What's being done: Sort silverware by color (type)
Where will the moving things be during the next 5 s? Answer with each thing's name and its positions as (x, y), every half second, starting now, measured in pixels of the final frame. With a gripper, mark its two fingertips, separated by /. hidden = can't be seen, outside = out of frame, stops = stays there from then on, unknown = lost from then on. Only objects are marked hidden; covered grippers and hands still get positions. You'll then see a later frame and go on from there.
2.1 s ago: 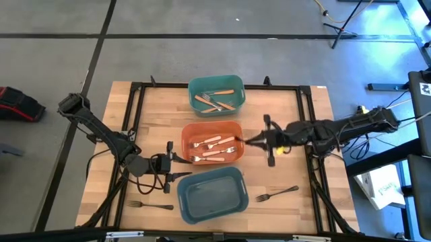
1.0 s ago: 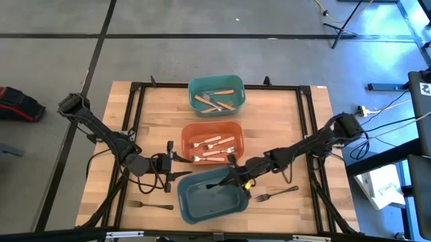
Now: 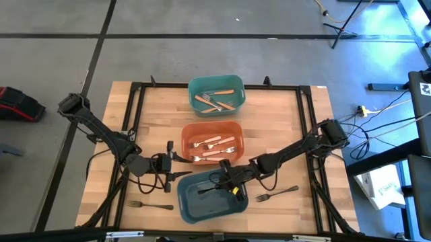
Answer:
dark metal fork: (277, 194) (277, 194) (277, 194) (277, 194) (277, 194) (277, 194) (276, 194) (268, 192) (239, 191) (219, 192) (212, 193)
robot's right gripper: (216, 188)/(216, 187) (225, 188)/(223, 180) (258, 185)/(257, 176) (276, 192)/(275, 184) (273, 197)/(273, 192) (272, 196)/(272, 193) (273, 195)/(273, 195) (265, 194)/(265, 194) (228, 188)/(228, 187) (209, 188)/(209, 188) (209, 189)/(208, 187)

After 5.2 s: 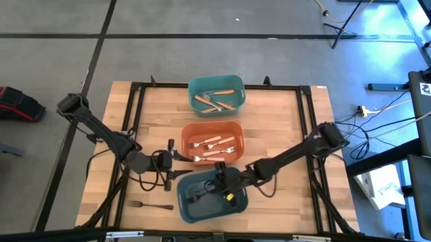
dark metal fork: hidden (154, 159) (154, 159) (154, 159) (154, 159) (154, 159) (165, 166) (181, 177) (204, 186) (209, 190) (212, 192)
robot's left gripper: (193, 162)/(193, 171) (170, 153)/(172, 160) (153, 153)/(156, 159) (152, 154)/(155, 160) (154, 155)/(156, 161) (155, 159)/(155, 159) (164, 158)/(164, 159) (183, 167)/(183, 168) (207, 185)/(207, 185) (215, 189)/(215, 190) (214, 189)/(214, 192)
robot's right gripper: (210, 193)/(208, 187) (240, 225)/(235, 217) (245, 232)/(240, 224) (243, 228)/(238, 220) (243, 228)/(238, 220) (242, 226)/(237, 218) stops

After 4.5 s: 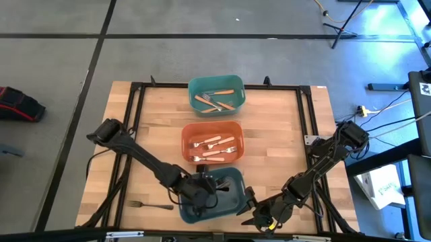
dark metal fork: (208, 186) (208, 186) (208, 186) (208, 186) (208, 186) (208, 186) (208, 186) (211, 186) (218, 184) (210, 184) (206, 183)
dark metal fork: (209, 194) (209, 194) (209, 194) (209, 194) (209, 194) (209, 194) (209, 194) (211, 195) (218, 197) (208, 197) (204, 196)
dark metal fork: (209, 190) (212, 192) (212, 192) (212, 192) (212, 192) (212, 192) (212, 192) (215, 192) (221, 192) (212, 193) (208, 193)
dark metal fork: (150, 205) (150, 205) (150, 205) (150, 205) (150, 205) (150, 205) (152, 205) (157, 202) (167, 194) (157, 191) (153, 189)
dark blue plastic bin: (212, 195) (212, 195) (212, 195) (212, 195) (212, 195) (212, 195) (212, 195) (214, 194) (219, 193) (205, 192) (198, 192)
robot's left gripper: (215, 189)/(215, 190) (214, 189)/(214, 192) (198, 191)/(196, 197) (162, 194)/(161, 200) (150, 199)/(150, 204) (150, 205)/(150, 210) (149, 205)/(149, 206) (158, 202)/(158, 202) (166, 194)/(166, 195) (156, 192)/(156, 193) (150, 189)/(150, 189)
robot's right gripper: (241, 223)/(237, 215) (241, 223)/(237, 215) (241, 223)/(237, 215) (241, 223)/(237, 215) (239, 220)/(236, 212) (239, 220)/(236, 212) (239, 220)/(236, 212) (239, 220)/(236, 212) (239, 220)/(236, 212) (239, 220)/(236, 212) (234, 215)/(231, 207)

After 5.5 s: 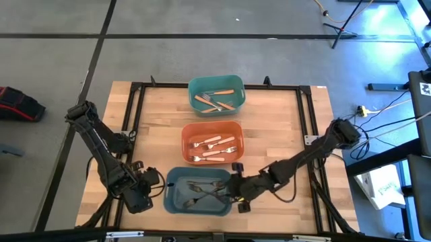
dark metal fork: (153, 189) (153, 190) (158, 198) (152, 201) (148, 204) (148, 204) (148, 204) (149, 197) (152, 180) (182, 184) (201, 188)
robot's left gripper: (150, 188)/(150, 189) (148, 191)/(148, 191) (142, 192)/(142, 192) (153, 193)/(154, 196) (143, 202)/(145, 207) (143, 208)/(145, 212) (143, 207)/(144, 209) (143, 201)/(143, 201) (148, 182)/(148, 183) (183, 183)/(183, 183) (201, 190)/(201, 190)
robot's right gripper: (224, 194)/(223, 185) (232, 193)/(232, 185) (232, 191)/(232, 183) (232, 190)/(231, 182) (232, 190)/(231, 182) (232, 189)/(230, 181) (231, 188)/(230, 180) (232, 187)/(231, 179) (234, 187)/(232, 179) (237, 190)/(236, 181) (238, 190)/(237, 182)

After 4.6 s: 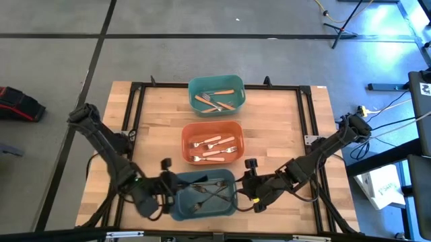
dark metal fork: (188, 185) (205, 189) stops
robot's left gripper: (188, 183)/(188, 184) (202, 190)/(202, 190) (203, 191)/(203, 196) (194, 183)/(194, 188) (176, 151)/(177, 156) (174, 137)/(174, 141) (175, 143)/(175, 146) (172, 140)/(172, 141) (171, 137)/(170, 137) stops
robot's right gripper: (238, 191)/(236, 182) (238, 190)/(237, 182) (239, 190)/(238, 181) (246, 188)/(244, 179) (257, 182)/(255, 176) (265, 162)/(265, 161) (273, 155)/(273, 155) (275, 154)/(275, 154) stops

